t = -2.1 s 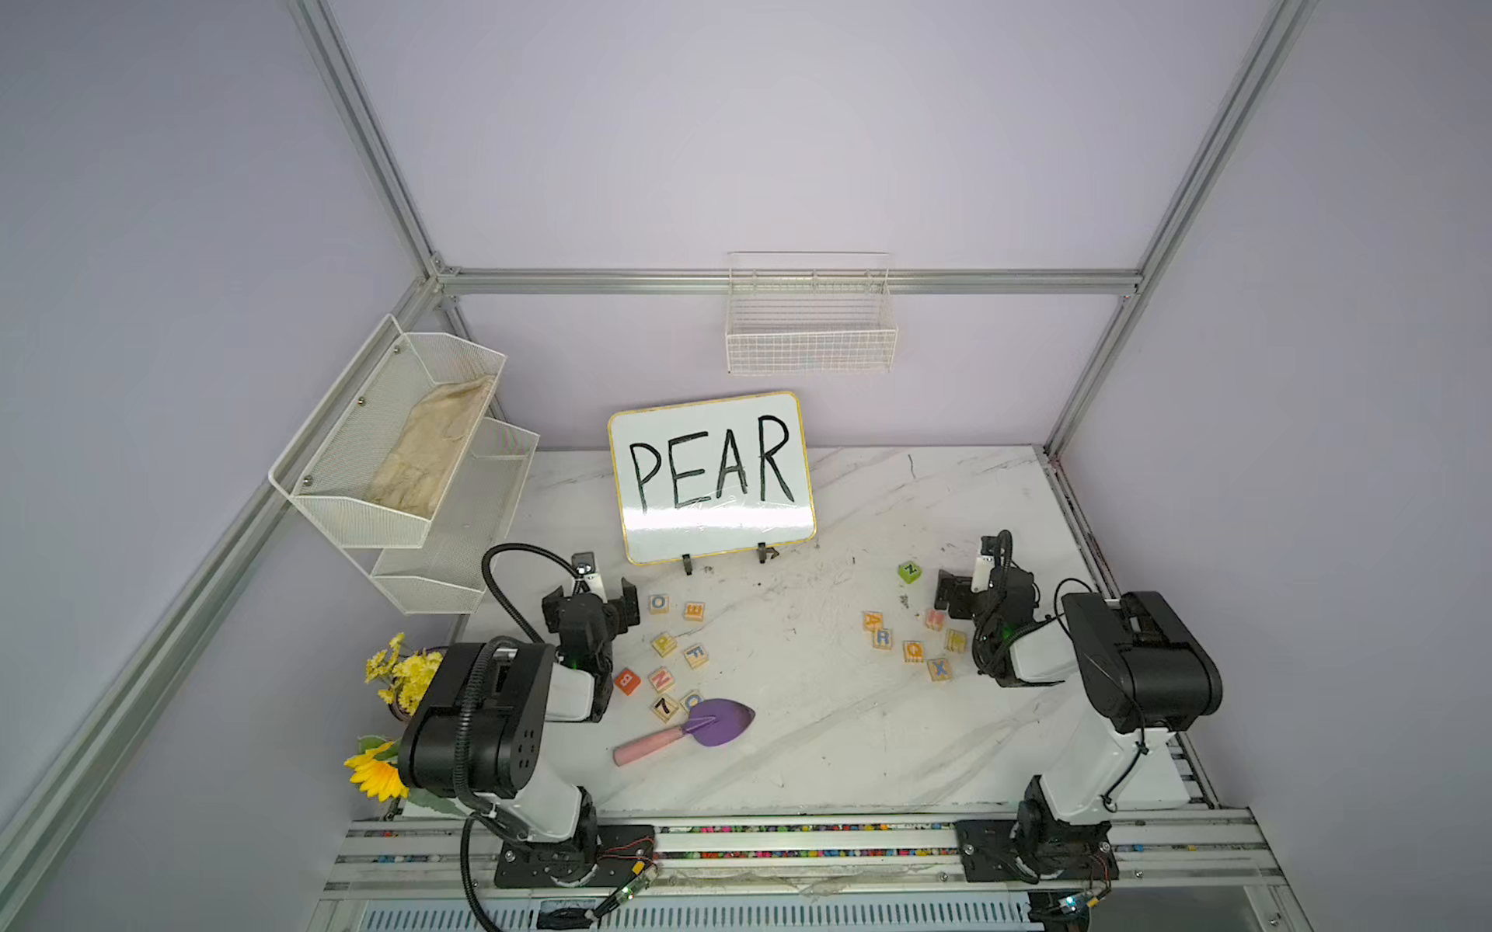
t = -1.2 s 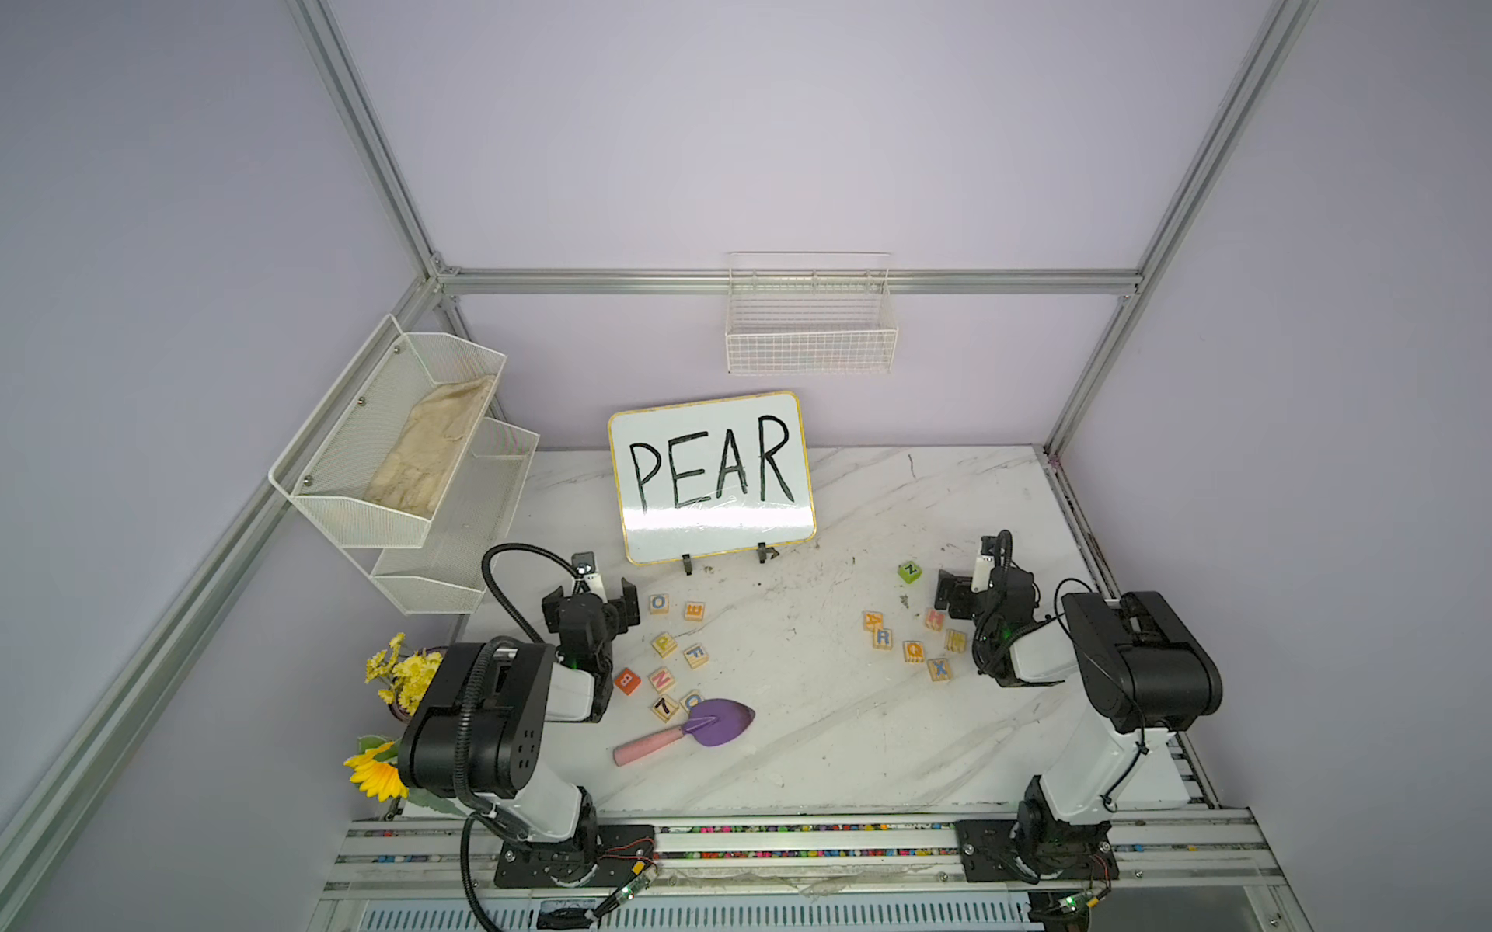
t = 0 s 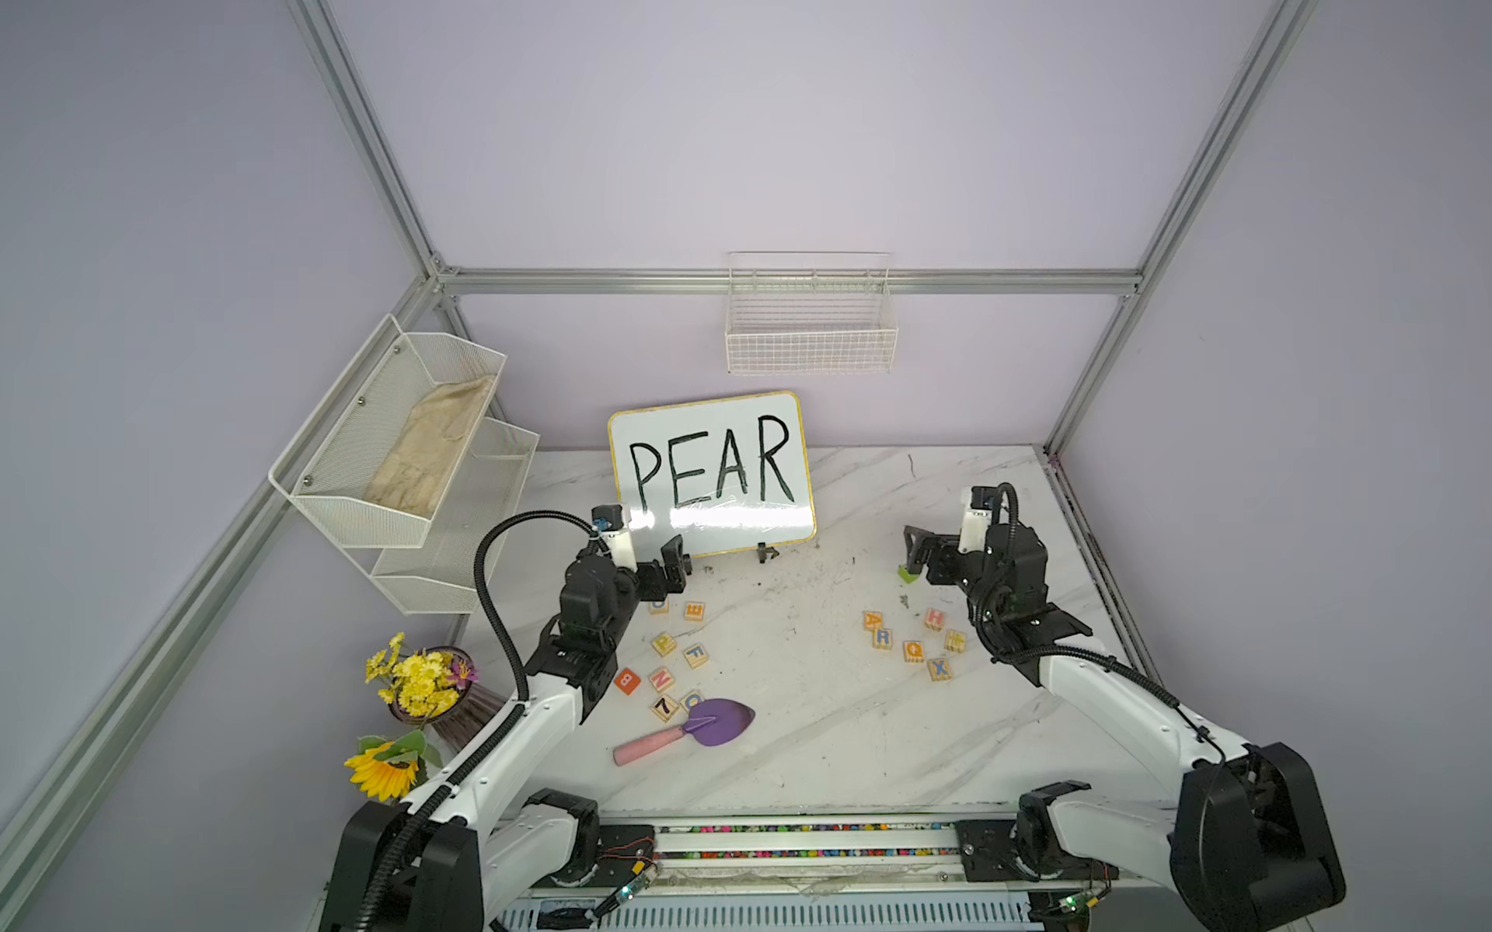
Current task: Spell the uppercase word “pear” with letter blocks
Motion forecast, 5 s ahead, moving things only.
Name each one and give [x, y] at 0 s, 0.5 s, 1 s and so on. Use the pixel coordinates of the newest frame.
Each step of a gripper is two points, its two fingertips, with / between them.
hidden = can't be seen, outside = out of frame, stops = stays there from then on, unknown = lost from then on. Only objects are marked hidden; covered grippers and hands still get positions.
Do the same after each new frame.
robot's left gripper: [621, 539]/[679, 538] [738, 586]/[787, 583] [749, 594]/[799, 590] [682, 587]/[745, 581] [635, 626]/[691, 599] [639, 650]/[688, 617] [650, 654]/[692, 623] [648, 650]/[682, 622] [658, 651]/[687, 627] [655, 657]/[683, 636] [656, 657]/[677, 641]
robot's right gripper: [909, 529]/[961, 531] [848, 564]/[889, 574] [833, 571]/[875, 586] [852, 550]/[906, 560] [793, 573]/[839, 561] [755, 596]/[788, 562] [730, 633]/[762, 592] stops

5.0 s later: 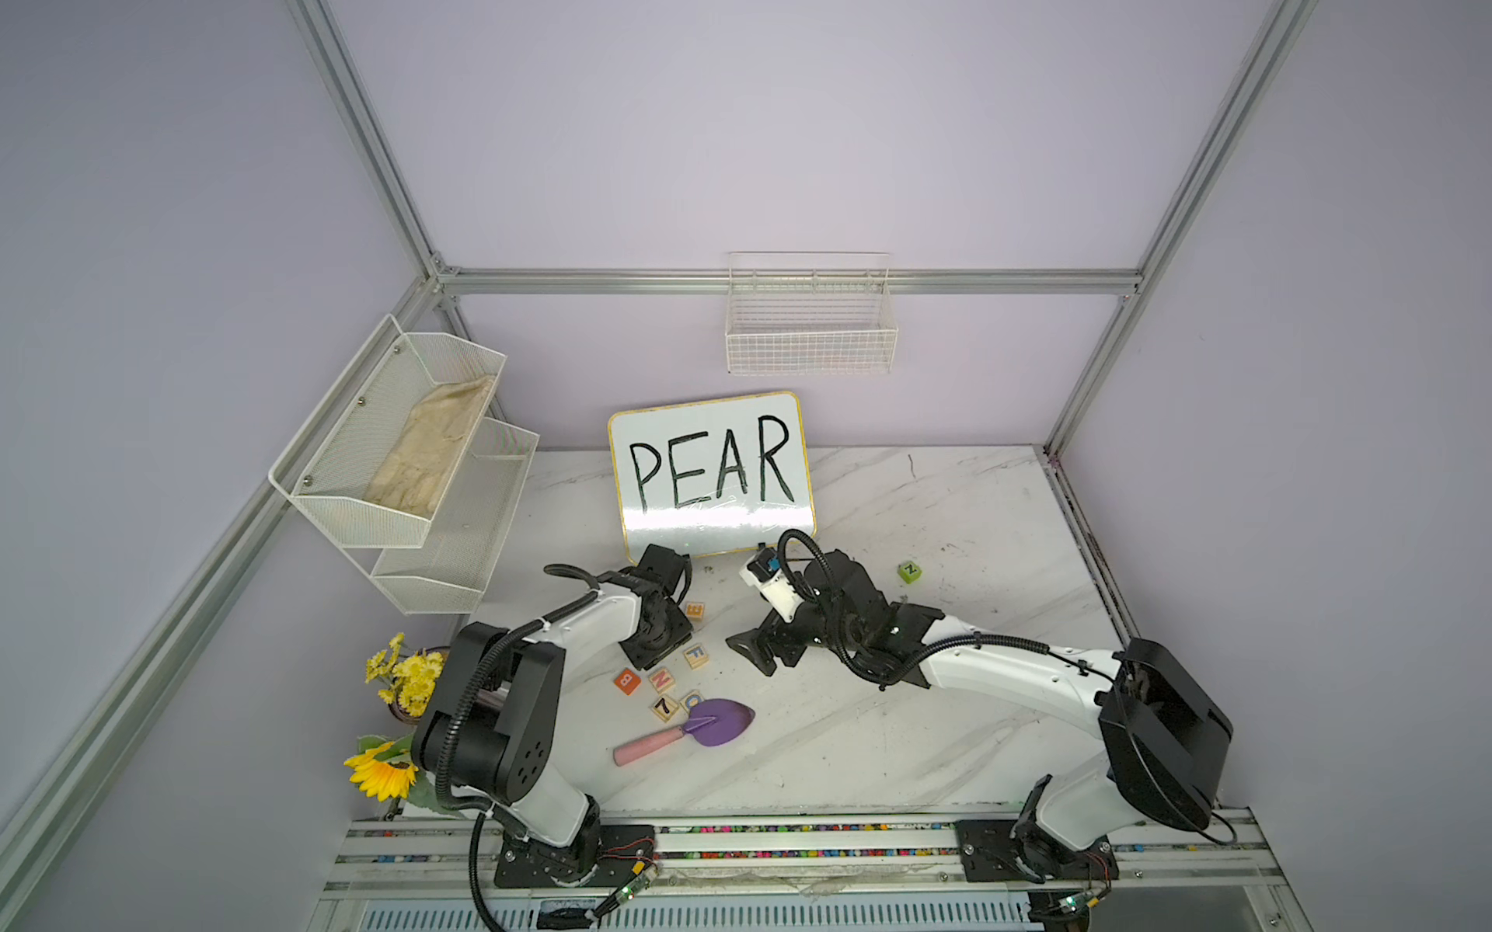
robot's left gripper: [656, 657]/[677, 641] [652, 657]/[670, 645] [647, 652]/[665, 644] [705, 614]/[724, 612] [730, 637]/[749, 635] [730, 645]/[749, 641] [729, 650]/[748, 646] [725, 649]/[755, 643] [720, 635]/[757, 629] [693, 604]/[747, 588] [667, 623]/[703, 576]
robot's right gripper: [727, 644]/[759, 599] [728, 641]/[761, 597] [732, 634]/[766, 590] [779, 567]/[829, 544] [826, 548]/[882, 542] [830, 550]/[885, 546] [831, 549]/[887, 545] [833, 548]/[888, 545] [832, 550]/[888, 547] [812, 569]/[863, 551] [803, 573]/[851, 554]

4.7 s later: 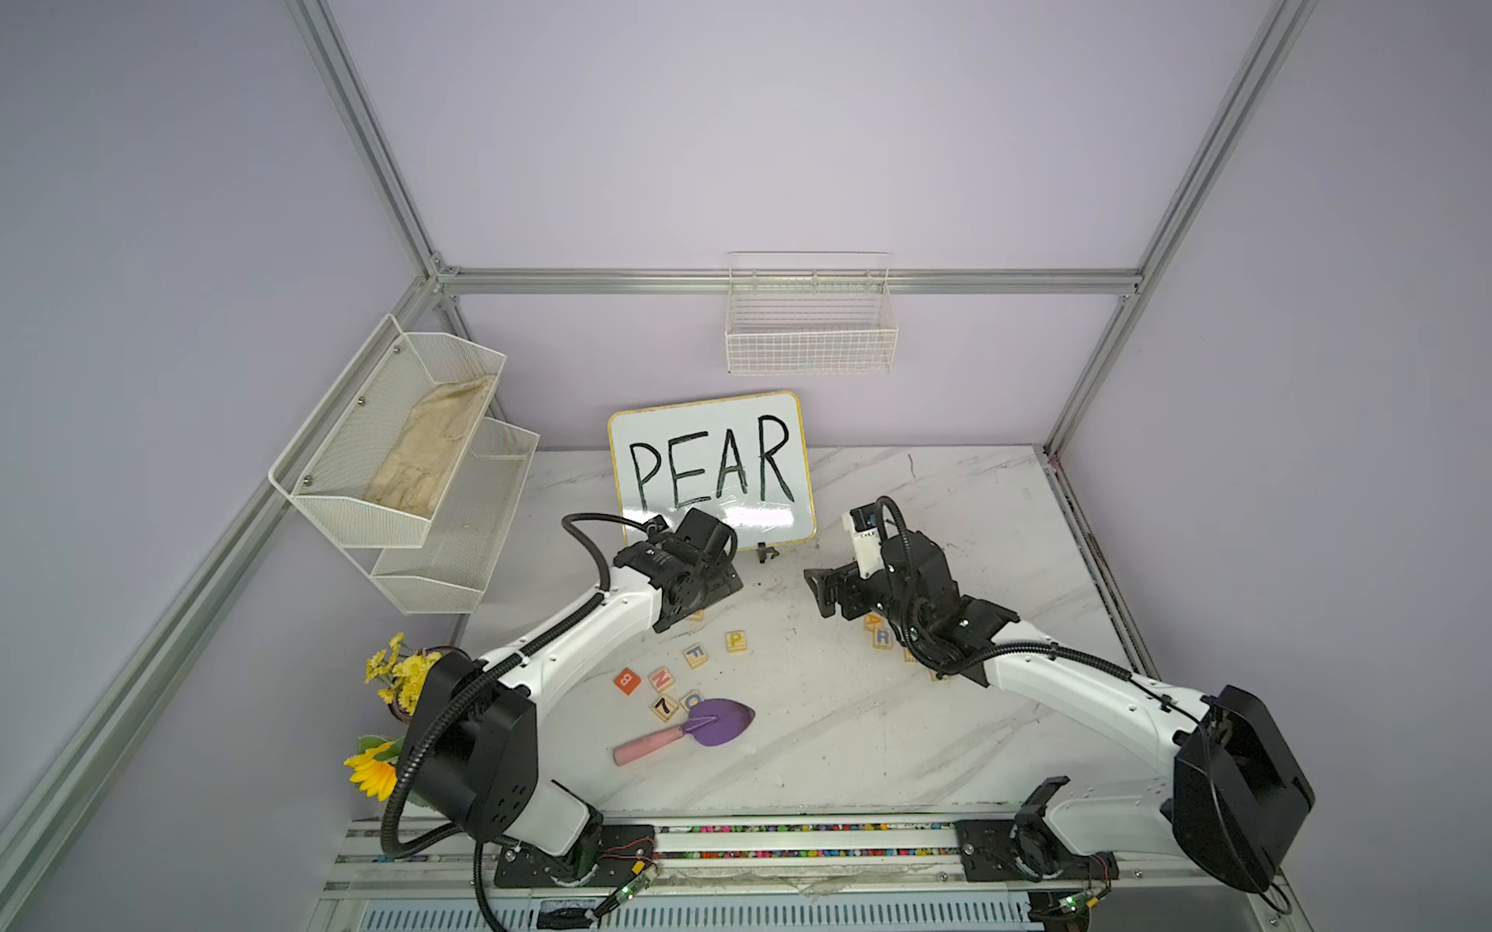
robot's left gripper: [672, 608]/[725, 579] [676, 639]/[707, 590] [690, 636]/[715, 590] [689, 623]/[709, 585] [689, 624]/[708, 590] [692, 620]/[707, 592] stops
robot's right gripper: [806, 573]/[856, 554] [793, 590]/[836, 566] [750, 634]/[775, 594] [746, 637]/[771, 595] [751, 635]/[778, 593] stops

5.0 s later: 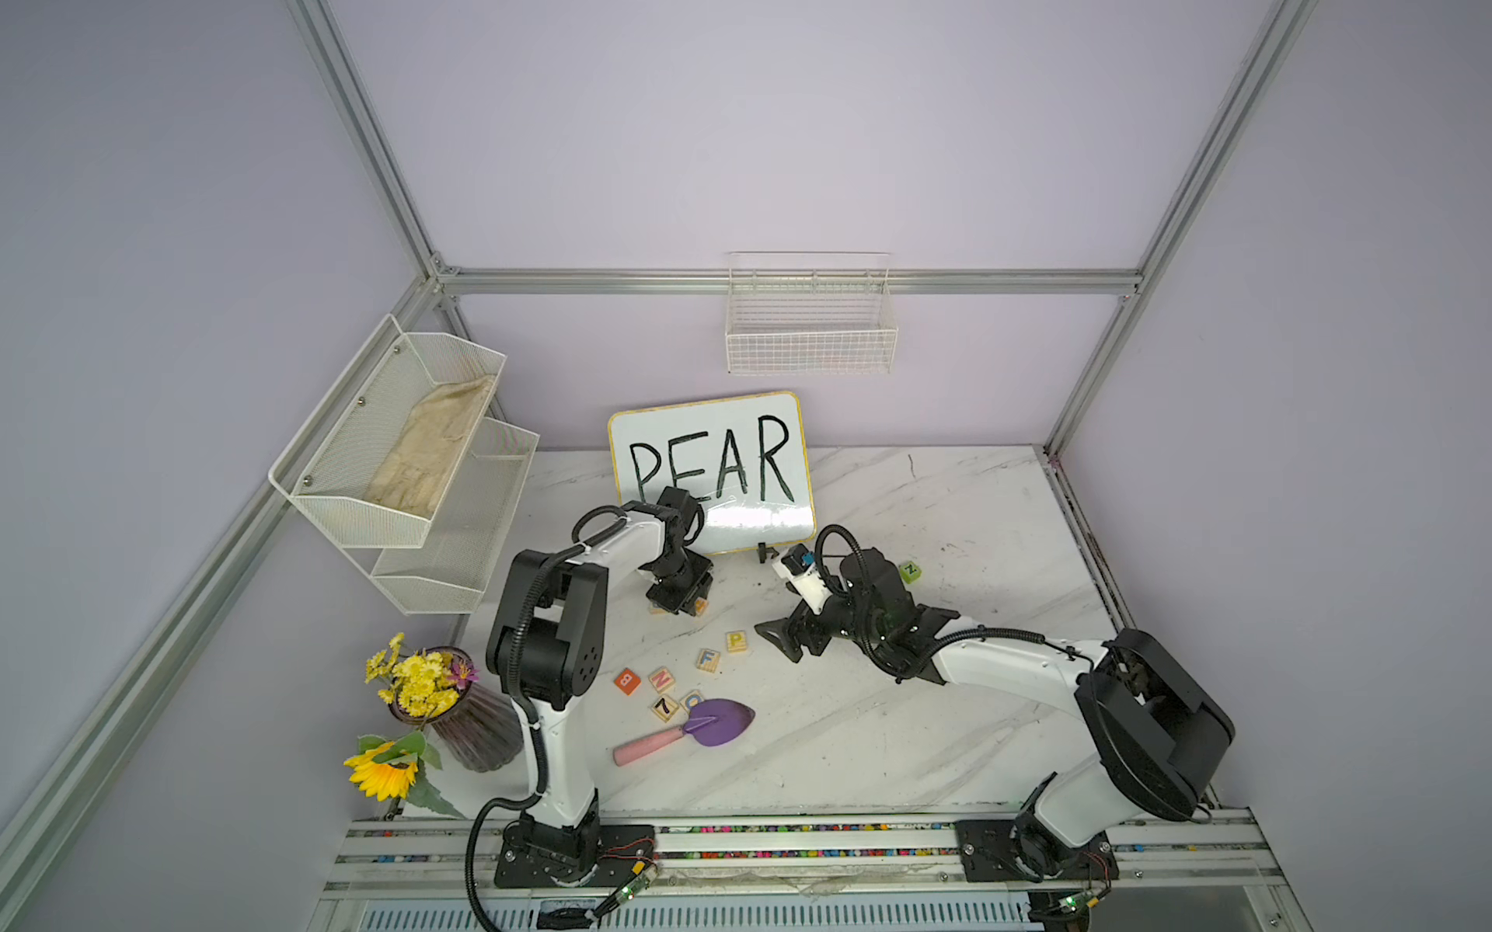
orange letter E block: [697, 606] [725, 580] [762, 592] [769, 622] [764, 629] stops
robot's left gripper: [695, 613]/[705, 600] [723, 586]/[736, 577] [762, 594]/[778, 588] [767, 625]/[784, 621] [761, 640]/[777, 635] stops
robot's right gripper: [757, 628]/[786, 589] [772, 597]/[812, 566] [819, 569]/[871, 548] [836, 593]/[887, 570] [835, 595]/[886, 572] [834, 599]/[884, 576] stops

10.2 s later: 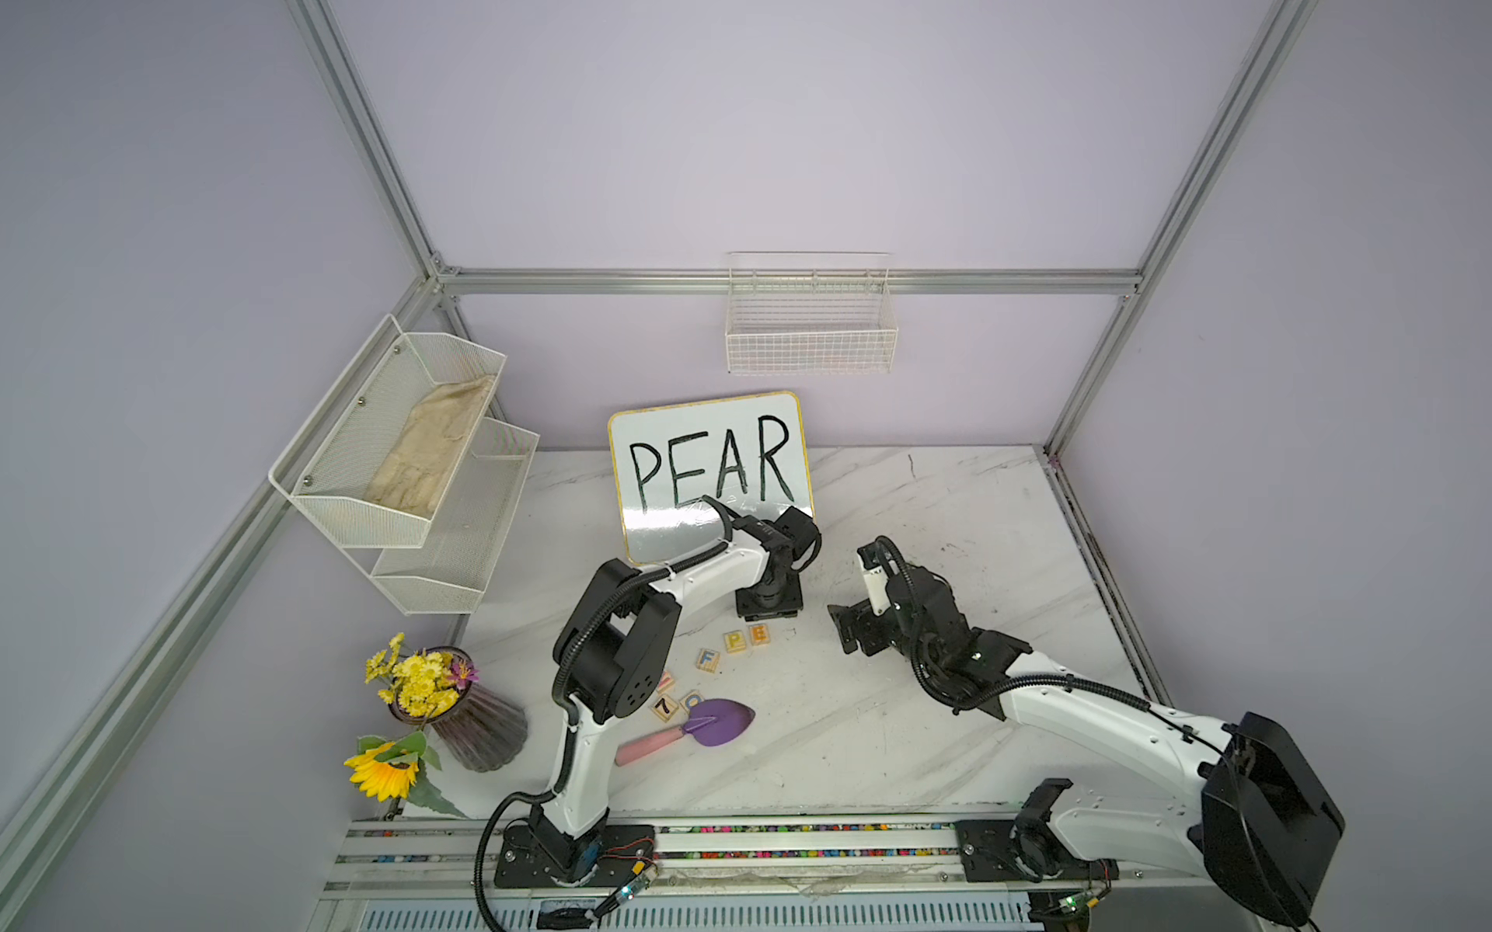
robot's left gripper: [763, 617]/[785, 614] [774, 623]/[797, 620] [775, 622]/[798, 619] [772, 624]/[795, 621] [774, 623]/[796, 620] [771, 626]/[794, 623] [773, 621]/[797, 617] [736, 605]/[762, 598] [682, 646]/[714, 642] [686, 662]/[723, 658] [672, 666]/[709, 662]
robot's right gripper: [830, 608]/[880, 584] [830, 608]/[880, 584] [831, 607]/[881, 583] [831, 607]/[881, 583] [831, 608]/[881, 583] [831, 608]/[881, 583] [831, 608]/[881, 583] [827, 603]/[877, 578] [821, 602]/[870, 576] [819, 604]/[868, 578] [798, 615]/[841, 585]

